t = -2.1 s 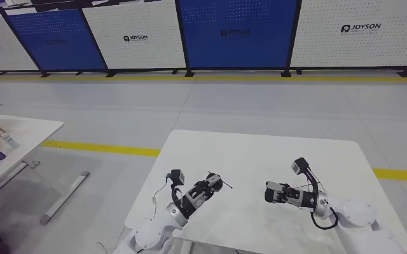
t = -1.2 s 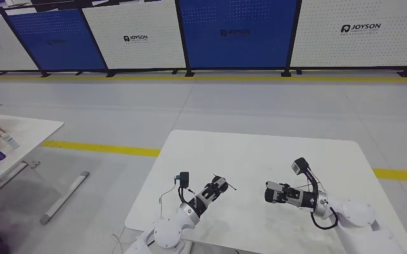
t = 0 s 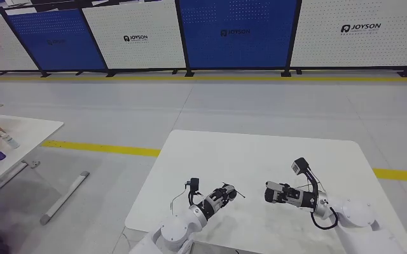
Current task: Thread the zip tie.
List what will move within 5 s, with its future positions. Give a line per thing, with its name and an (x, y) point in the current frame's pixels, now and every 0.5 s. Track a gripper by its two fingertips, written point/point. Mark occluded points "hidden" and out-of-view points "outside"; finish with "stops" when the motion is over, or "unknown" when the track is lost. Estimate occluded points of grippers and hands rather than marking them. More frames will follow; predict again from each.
robot's right gripper: (267, 183)/(264, 193) (267, 183)/(264, 193) (267, 184)/(264, 193) (292, 188)/(300, 191) (294, 184)/(308, 190) (295, 191)/(321, 188) (292, 190)/(316, 186) (293, 182)/(321, 183) (294, 181)/(323, 182) (295, 182)/(324, 185) (302, 184)/(318, 187)

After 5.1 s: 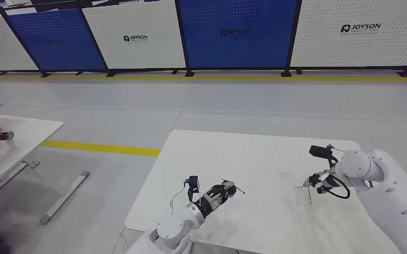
black zip tie: (309, 191) (309, 191) (309, 191) (309, 191) (309, 190) (311, 186) (311, 184) (305, 178) (300, 173) (302, 170) (303, 167)
robot's right gripper: (302, 185)/(318, 188) (301, 188)/(314, 191) (301, 189)/(314, 191) (305, 190)/(309, 191) (306, 189)/(306, 189) (311, 184)/(311, 184) (311, 184)/(312, 184) (304, 172)/(304, 172) (298, 172)/(298, 172) (302, 165)/(302, 165) (302, 165)/(302, 165)

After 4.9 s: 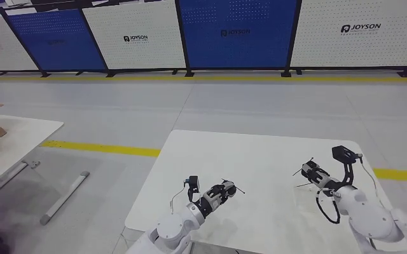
black zip tie: (233, 185) (234, 186) (235, 183) (231, 178) (230, 176) (230, 176) (230, 176) (230, 176) (232, 177) (235, 180) (235, 180)
black zip tie: (303, 167) (303, 167) (303, 167) (300, 172) (291, 180) (286, 183) (283, 183) (279, 187) (276, 190) (276, 190) (269, 189)
robot's left gripper: (233, 181)/(233, 181) (234, 182)/(234, 182) (234, 179)/(234, 179) (230, 172)/(230, 172) (230, 172)/(230, 172) (230, 172)/(230, 172) (230, 172)/(230, 172) (230, 172)/(230, 172) (230, 172)/(230, 172) (235, 176)/(235, 176) (235, 176)/(235, 176)
robot's right gripper: (302, 165)/(302, 165) (302, 165)/(302, 165) (302, 165)/(302, 165) (301, 165)/(301, 166) (285, 181)/(285, 182) (286, 178)/(286, 178) (282, 181)/(282, 181) (276, 185)/(277, 185) (273, 189)/(273, 189) (275, 188)/(275, 188) (268, 186)/(268, 186)

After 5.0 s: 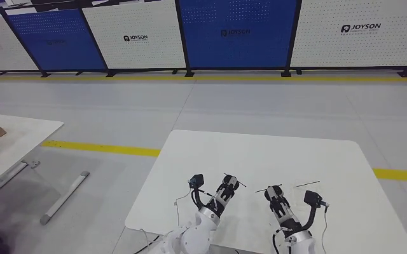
black zip tie: (269, 189) (264, 187) (266, 185) (262, 183) stops
robot's right gripper: (268, 186)/(268, 186) (263, 185)/(264, 185) (266, 183)/(266, 183) (261, 180)/(261, 180) (261, 180)/(261, 180) (262, 178)/(262, 178) (264, 179)/(264, 179) (260, 178)/(261, 178) stops

